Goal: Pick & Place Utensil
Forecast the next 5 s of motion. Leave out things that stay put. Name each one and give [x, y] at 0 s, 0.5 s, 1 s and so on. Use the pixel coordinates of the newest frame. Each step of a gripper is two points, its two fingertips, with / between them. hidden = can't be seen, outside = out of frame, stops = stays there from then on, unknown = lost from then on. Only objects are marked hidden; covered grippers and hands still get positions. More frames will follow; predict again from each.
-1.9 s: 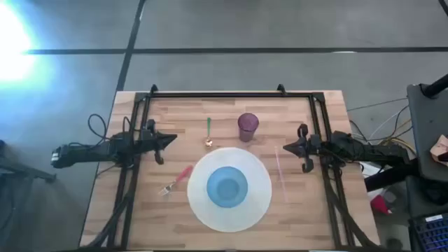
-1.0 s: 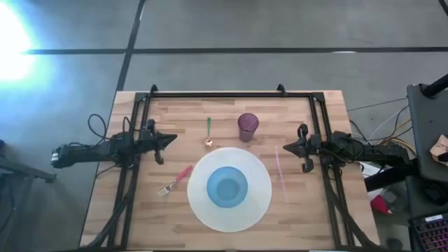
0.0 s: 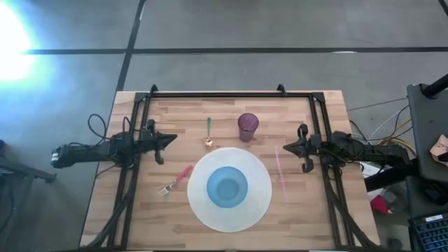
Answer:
robot's right gripper: [283, 147]/[283, 147] [283, 147]/[283, 147] [283, 147]/[283, 147] [283, 147]/[283, 147] [286, 143]/[286, 143] [290, 143]/[288, 139] [303, 129]/[301, 123] [287, 112]/[289, 104] [273, 121]/[274, 112] [258, 128]/[257, 120] [250, 134]/[249, 127]

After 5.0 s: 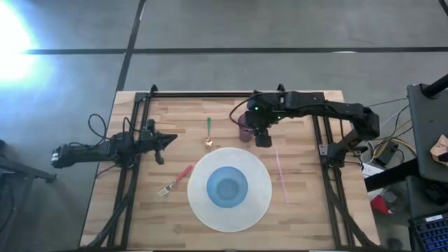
purple cup: [248, 127] [248, 127] [248, 127] [250, 128] [257, 129] [266, 138] [266, 141] stops
robot's right gripper: [250, 134]/[249, 127] [248, 135]/[248, 129] [248, 137]/[247, 132] [248, 132]/[248, 132] [257, 134]/[257, 134] [268, 144]/[268, 144] [267, 147]/[267, 147] [263, 148]/[263, 148] [263, 148]/[263, 147] [263, 149]/[263, 146] [265, 149]/[265, 143]

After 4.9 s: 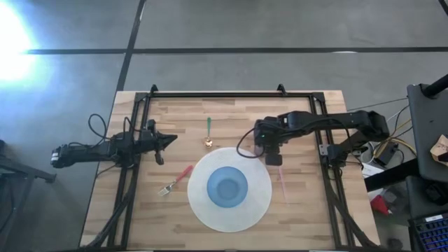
robot's left gripper: [178, 139]/[178, 139] [178, 138]/[178, 138] [175, 132]/[177, 138] [170, 134]/[172, 141] [167, 158]/[169, 163] [160, 173]/[164, 175] [159, 175]/[164, 177] [156, 184]/[162, 186] [157, 188]/[163, 190] stops
robot's right gripper: [264, 150]/[264, 144] [267, 146]/[267, 140] [268, 141]/[269, 135] [268, 140]/[269, 134] [268, 140]/[269, 135] [268, 140]/[269, 135] [268, 141]/[269, 135] [270, 143]/[270, 138] [270, 145]/[270, 139] [270, 150]/[270, 145] [270, 151]/[270, 145]

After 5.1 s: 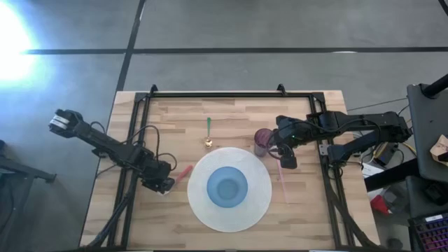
pink-handled fork: [176, 181] [179, 181] [179, 181] [180, 181] [180, 181] [182, 182] [183, 182] [184, 177] [186, 168] [190, 158] [193, 156]
robot's left gripper: [157, 192]/[164, 194] [163, 196]/[169, 197] [163, 197]/[169, 198] [165, 198]/[172, 199] [166, 199]/[171, 199] [168, 199]/[170, 199] [169, 197]/[169, 197] [172, 192]/[172, 192] [176, 182]/[176, 182] [184, 168]/[184, 168] [192, 161]/[192, 161]
robot's right gripper: [270, 151]/[270, 145] [270, 150]/[270, 146] [270, 150]/[270, 146] [270, 151]/[270, 146] [270, 150]/[270, 146] [270, 150]/[270, 146] [270, 150]/[270, 146] [270, 150]/[270, 146] [267, 149]/[266, 145] [265, 151]/[264, 145] [268, 166]/[266, 159]

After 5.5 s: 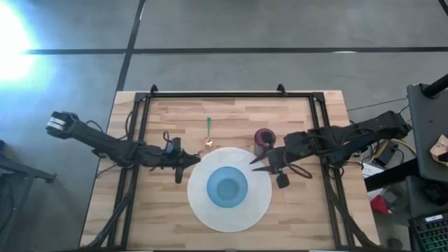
pink-handled fork: [197, 155] [203, 155] [209, 154] [210, 155] [211, 155] [211, 155] [211, 154] [210, 155] [229, 150] [249, 145] [260, 145]
robot's left gripper: [201, 160]/[201, 160] [207, 159]/[207, 159] [211, 159]/[211, 159] [213, 159]/[213, 159] [213, 159]/[213, 159] [213, 158]/[213, 158] [213, 158]/[213, 158] [213, 156]/[213, 159] [212, 150]/[212, 157] stops
robot's right gripper: [252, 170]/[250, 164] [243, 168]/[242, 160] [230, 163]/[229, 151] [216, 163]/[216, 148] [211, 160]/[211, 147] [209, 157]/[209, 151] [210, 154]/[210, 152] [212, 152]/[212, 151] [230, 143]/[230, 142] [255, 136]/[255, 134] [266, 135]/[266, 134]

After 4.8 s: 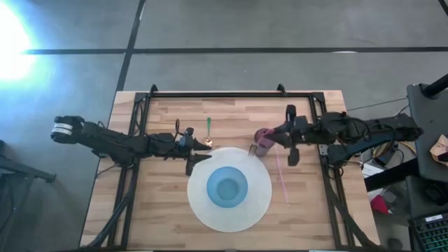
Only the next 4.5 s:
pink-handled fork: [260, 142] [261, 147] [262, 151] [257, 162] [253, 173] [249, 180] [245, 181] [242, 181] stops
robot's left gripper: [212, 149]/[212, 156] [212, 149]/[212, 156] [211, 149]/[212, 156] [211, 149]/[212, 156] [211, 149]/[212, 156] [211, 149]/[212, 156] [209, 148]/[210, 155] [204, 142]/[205, 149] [204, 139]/[205, 145] [204, 139]/[205, 145]
robot's right gripper: [264, 134]/[264, 133] [266, 136]/[266, 136] [264, 144]/[264, 144] [259, 158]/[260, 157] [258, 166]/[259, 165] [255, 170]/[256, 169] [250, 172]/[251, 172] stops

